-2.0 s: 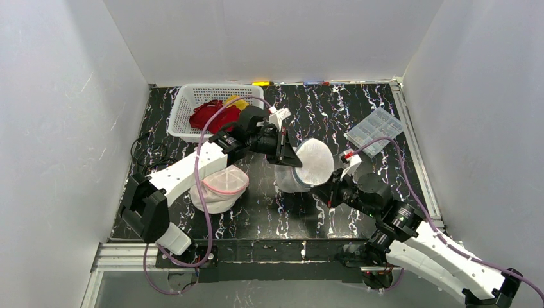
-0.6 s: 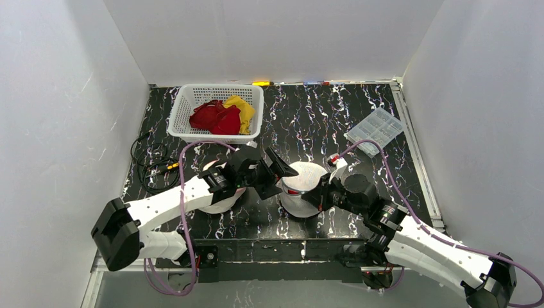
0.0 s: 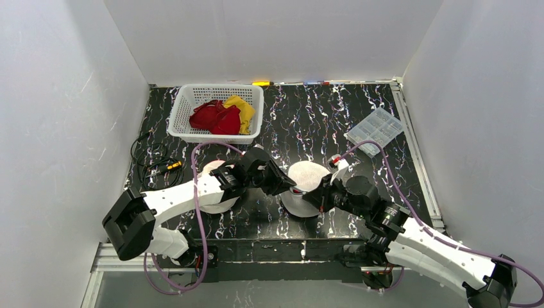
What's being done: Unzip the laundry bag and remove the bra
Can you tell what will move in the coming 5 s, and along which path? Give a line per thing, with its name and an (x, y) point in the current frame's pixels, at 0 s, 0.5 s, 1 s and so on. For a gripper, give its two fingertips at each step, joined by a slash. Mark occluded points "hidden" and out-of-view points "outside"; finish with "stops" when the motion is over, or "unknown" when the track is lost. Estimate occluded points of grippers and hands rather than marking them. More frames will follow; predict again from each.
white mesh laundry bag with grey zipper: (305, 188) (305, 186) (304, 184) (303, 183) (302, 183) (303, 183) (302, 180) (302, 177) (303, 178) (303, 185) (303, 184)
robot's left gripper: (292, 186)/(295, 183) (289, 182)/(289, 182) (286, 166)/(287, 166) (275, 175)/(291, 168) (265, 195)/(285, 182) (285, 188)/(301, 173) (294, 181)/(296, 179) (290, 175)/(291, 174) (297, 169)/(300, 167) (274, 187)/(292, 179) (277, 195)/(296, 182)
robot's right gripper: (303, 195)/(303, 195) (312, 193)/(312, 193) (318, 188)/(318, 188) (312, 191)/(312, 191) (307, 190)/(307, 190) (305, 191)/(305, 191) (306, 192)/(306, 192) (321, 191)/(321, 191) (312, 190)/(312, 190) (309, 192)/(309, 192) (305, 191)/(305, 191)

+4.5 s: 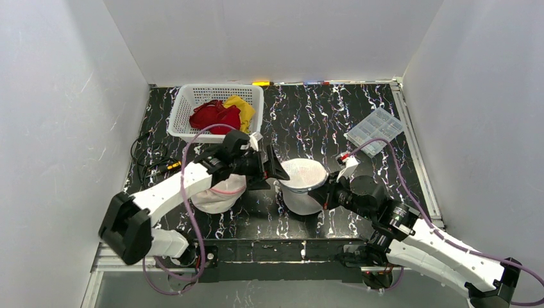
white mesh laundry bag with grey zipper: (303, 185) (303, 184) (303, 182) (299, 181) (296, 182) (294, 180) (292, 179) (291, 177) (289, 175) (284, 170) (274, 191)
robot's left gripper: (271, 187)/(289, 178) (279, 194)/(298, 180) (291, 182)/(293, 180) (287, 179)/(288, 178) (284, 181)/(285, 180) (282, 181)/(283, 180) (281, 177)/(282, 176) (281, 179)/(282, 178) (279, 180)/(282, 179) (245, 173)/(266, 169) (227, 172)/(250, 172)
robot's right gripper: (309, 191)/(309, 191) (304, 191)/(304, 191) (304, 193)/(304, 193) (312, 193)/(312, 193) (318, 191)/(318, 191) (308, 189)/(325, 191) (298, 187)/(310, 197) (295, 179)/(303, 191) (299, 182)/(299, 182) (284, 168)/(284, 168) (284, 187)/(285, 187)

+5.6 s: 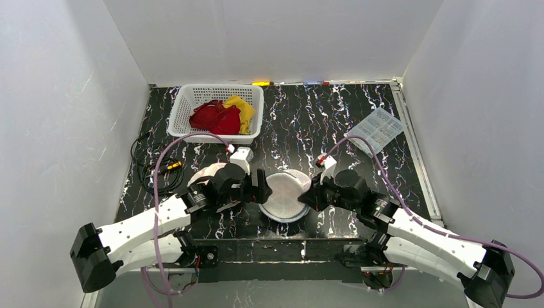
white mesh laundry bag with grey zipper: (285, 196) (286, 196) (288, 193) (283, 185) (284, 180) (290, 185) stops
robot's left gripper: (250, 186)/(271, 190) (264, 186)/(277, 188) (270, 189)/(272, 189) (279, 173)/(280, 173) (282, 174)/(284, 174) (281, 183)/(282, 183) (274, 182)/(282, 181) (270, 180)/(279, 179) (243, 180)/(252, 178) (239, 185)/(249, 183) (242, 187)/(252, 185)
robot's right gripper: (299, 197)/(300, 197) (301, 198)/(301, 198) (306, 195)/(307, 195) (306, 174)/(328, 169) (305, 178)/(324, 172) (306, 180)/(325, 174) (296, 185)/(315, 179) (285, 187)/(302, 179) (269, 185)/(284, 175) (271, 188)/(280, 182) (278, 182)/(278, 182)

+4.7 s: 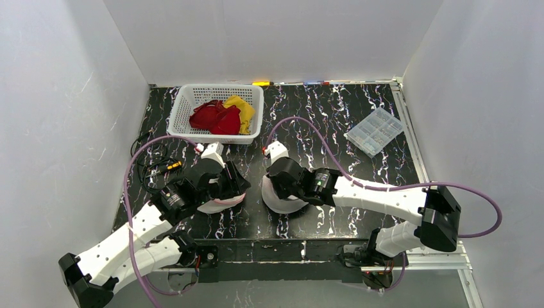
white mesh laundry bag with grey zipper: (286, 188) (287, 186) (290, 186) (290, 185) (298, 186) (297, 187) (299, 186) (301, 190) (299, 195) stops
robot's left gripper: (240, 186)/(249, 183) (247, 188)/(261, 185) (267, 194)/(282, 190) (272, 188)/(273, 188) (265, 187)/(266, 187) (264, 186)/(265, 186) (269, 179)/(270, 180) (273, 169)/(275, 169) (260, 173)/(273, 173) (263, 189)/(265, 189) (263, 192)/(264, 192)
robot's right gripper: (274, 186)/(276, 184) (285, 176)/(285, 176) (292, 177)/(292, 177) (302, 172)/(302, 172) (348, 171)/(348, 171) (313, 167)/(330, 164) (285, 190)/(293, 185) (288, 208)/(298, 203) (283, 199)/(298, 192) (280, 191)/(295, 185) (291, 182)/(310, 178)

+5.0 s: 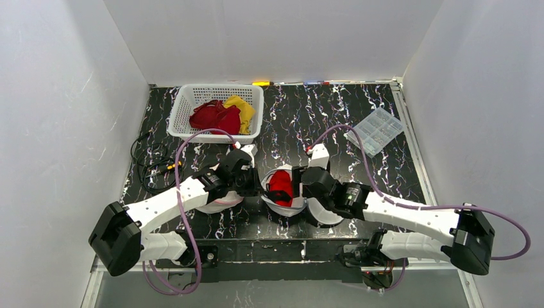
white mesh laundry bag with grey zipper: (298, 196) (299, 196) (298, 183) stops
red bra with black straps: (281, 188) (282, 189) (288, 179) (290, 186) (290, 186) (289, 185) hidden hidden (293, 180) stops
robot's left gripper: (263, 192)/(264, 192) (263, 192)/(264, 192) (269, 165)/(270, 165) (264, 190)/(265, 190) (265, 189)/(266, 189) (266, 192)/(267, 192) stops
robot's right gripper: (292, 182)/(311, 178) (301, 190)/(302, 190) (311, 157)/(311, 157) (319, 186)/(320, 186) (291, 181)/(302, 177) (280, 204)/(289, 197) (284, 204)/(300, 192) (276, 196)/(293, 185) (280, 193)/(288, 189) (289, 182)/(289, 182) (294, 182)/(294, 182)

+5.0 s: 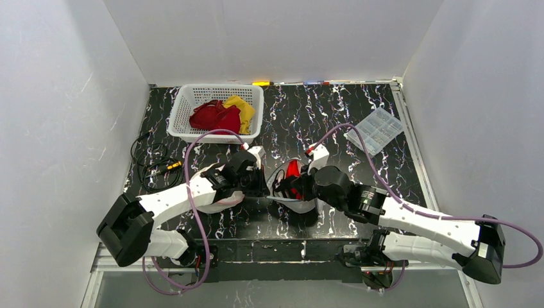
white mesh laundry bag with grey zipper: (295, 185) (296, 194) (298, 196) (304, 202) (313, 210) stops
red bra with black straps: (291, 180) (288, 179) (294, 172) (299, 171) (301, 175) (301, 176) (300, 177) (302, 176) (305, 171) (306, 157) (307, 143)
robot's left gripper: (269, 192)/(270, 192) (275, 181)/(276, 181) (274, 183)/(275, 183) (264, 180)/(276, 179) (256, 158)/(281, 154) (281, 160)/(304, 159) (289, 163)/(302, 163) (297, 165)/(298, 165) (299, 159)/(300, 159) (300, 147)/(301, 147) (296, 128)/(297, 129)
robot's right gripper: (293, 182)/(293, 182) (282, 188)/(282, 188) (294, 176)/(294, 176) (300, 175)/(300, 175) (300, 176)/(300, 176) (299, 177)/(299, 177) (299, 178)/(299, 178) (292, 186)/(305, 175) (302, 176)/(318, 157) (325, 167)/(343, 155) (330, 163)/(349, 160)

